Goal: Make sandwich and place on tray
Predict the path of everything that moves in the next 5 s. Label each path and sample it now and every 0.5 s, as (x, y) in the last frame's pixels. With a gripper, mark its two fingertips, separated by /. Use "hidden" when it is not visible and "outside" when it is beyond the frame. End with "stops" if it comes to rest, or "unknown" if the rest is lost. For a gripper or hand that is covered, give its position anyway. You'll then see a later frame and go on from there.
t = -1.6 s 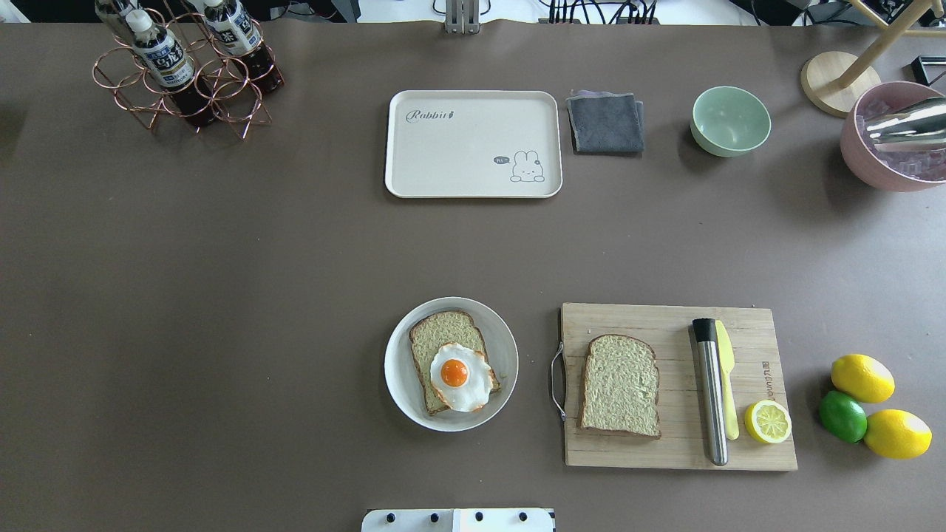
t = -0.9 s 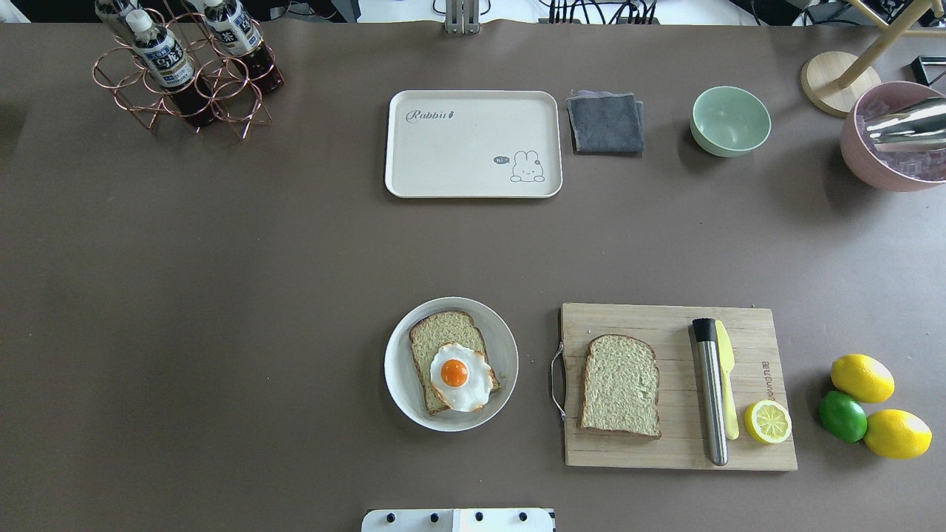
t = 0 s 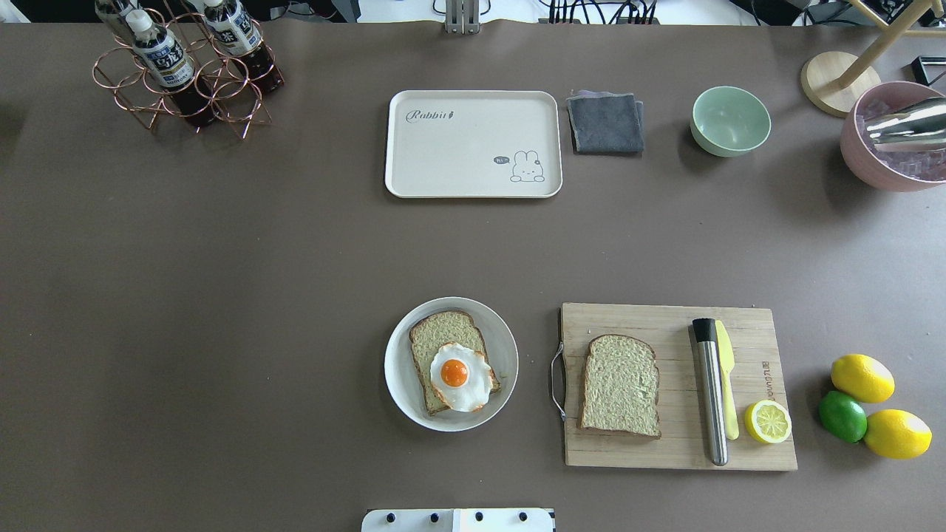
robot's left gripper: outside outside outside outside outside outside outside outside outside outside (29, 115)/(81, 142)
robot's right gripper: outside outside outside outside outside outside outside outside outside outside (925, 137)/outside

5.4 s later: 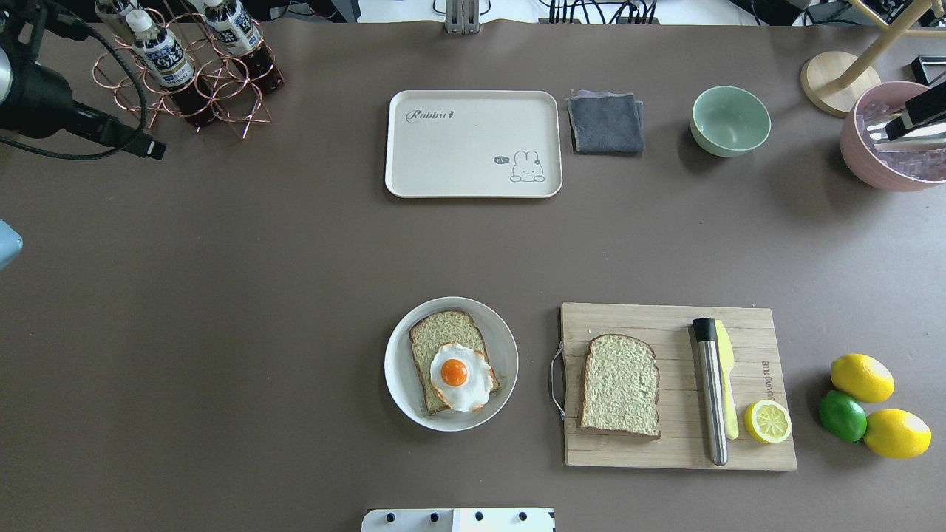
plain bread slice: (619, 386) (619, 386) (619, 386) (619, 386) (619, 386) (619, 386) (619, 386) (617, 386) (611, 387) (604, 383) (576, 368)
robot's left gripper: (108, 129)/(158, 151) (174, 168)/(224, 171) (218, 194)/(267, 193) (245, 210)/(294, 205) stops
robot's right gripper: (894, 134)/outside (849, 131)/(904, 133) (759, 179)/(810, 186) (679, 238)/(726, 250) (661, 289)/(711, 299) (633, 342)/(684, 349) (624, 373)/(675, 378) (628, 380)/(670, 385) (636, 383)/(653, 385) (635, 380)/(637, 381) (617, 363)/(619, 364)

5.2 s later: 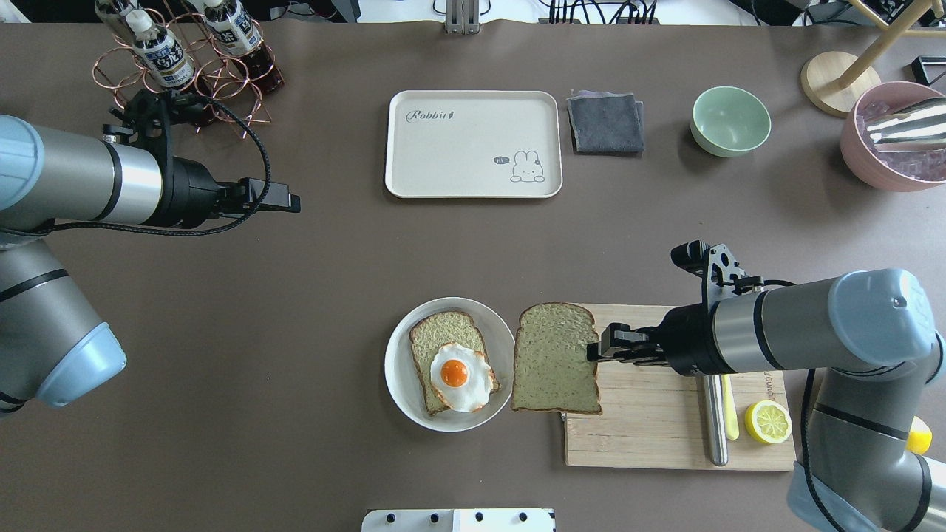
plain bread slice: (556, 359) (509, 358) (468, 358) (461, 364) (453, 369) stops
robot's left gripper: (248, 210)/(298, 205) (248, 211)/(297, 205) (248, 211)/(297, 206) (248, 211)/(297, 206) (248, 211)/(297, 206) (248, 211)/(297, 206) (259, 208)/(308, 202) (293, 232)/(343, 222) (328, 285)/(378, 279) (356, 336)/(399, 335) (373, 362)/(402, 362)
robot's right gripper: (589, 352)/(591, 353) (532, 342)/(534, 342) (499, 352)/(501, 352) (492, 359)/(495, 360) (486, 371)/(488, 371) (478, 351)/(496, 356) (485, 298)/(530, 318) (551, 221)/(597, 249) (632, 190)/(682, 210) (706, 184)/(755, 196) (714, 182)/(762, 194)

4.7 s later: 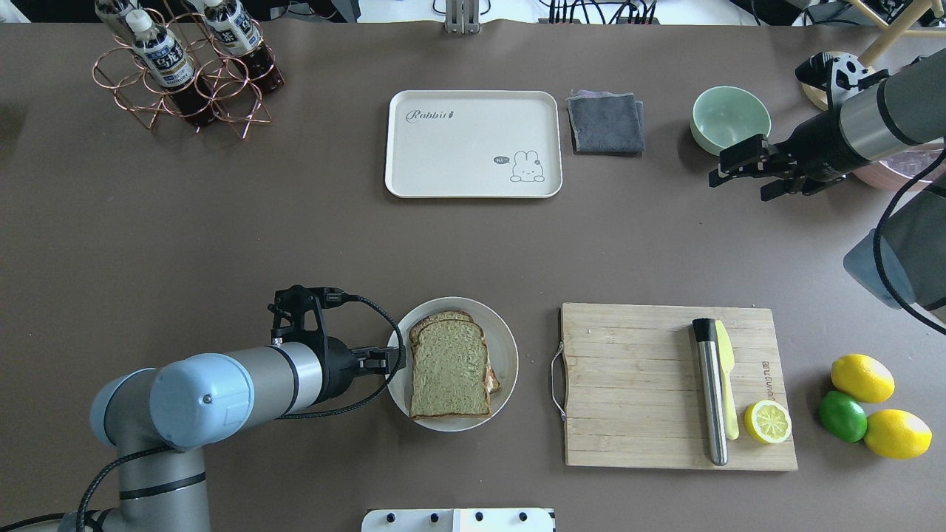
plain bread slice: (449, 369) (449, 369) (449, 369) (449, 372) (449, 382) (449, 365) (457, 307) (474, 237) (489, 168) (482, 133) (486, 140)
round white plate: (451, 364) (451, 364) (451, 364) (453, 365) (459, 370) (461, 351) (465, 294) (474, 226) (482, 158) (474, 122) (476, 129)
bread slice with egg: (452, 362) (452, 362) (452, 362) (455, 364) (462, 369) (464, 351) (467, 296) (477, 228) (485, 160) (477, 126) (481, 134)
fried egg: (461, 377) (461, 377) (461, 377) (462, 380) (465, 389) (467, 372) (474, 313) hidden hidden hidden hidden
robot's left gripper: (364, 353)/(404, 352) (375, 363)/(400, 363) (379, 363)/(399, 364) (383, 365)/(399, 365) (398, 369)/(399, 369) (397, 353)/(398, 353) (397, 298)/(398, 298) (423, 239)/(424, 238) (434, 182)/(435, 181) (427, 152)/(428, 151) (433, 160)/(434, 159)

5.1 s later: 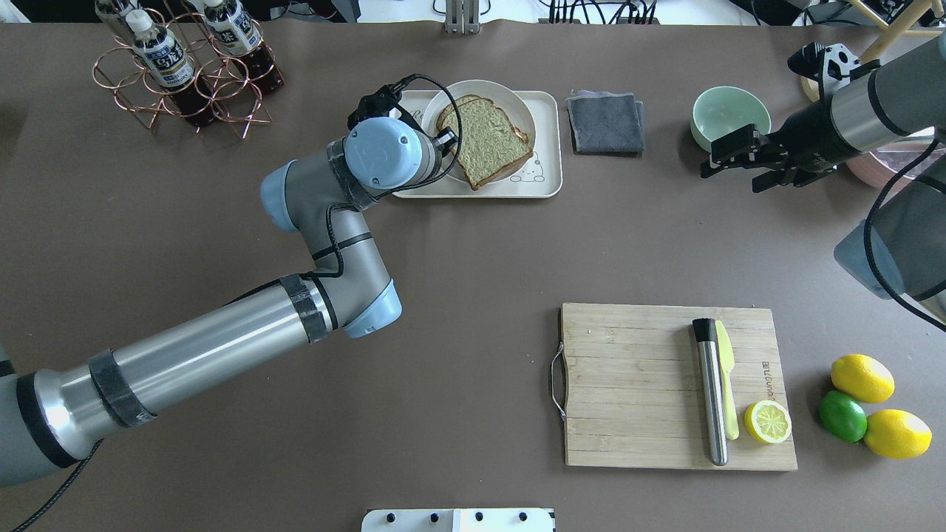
robot's left gripper: (433, 162)/(434, 161) (429, 165)/(431, 164) (406, 166)/(444, 144) (384, 154)/(429, 130) (327, 163)/(378, 152) (273, 152)/(327, 146) (228, 134)/(281, 126) (104, 126)/(150, 131) outside/(11, 105) outside outside
robot's right gripper: (704, 173)/(752, 186) (703, 172)/(751, 185) (708, 165)/(757, 179) (720, 157)/(768, 171) (754, 132)/(801, 150) (799, 125)/(845, 145) (858, 137)/(904, 150) (929, 152)/outside outside outside outside

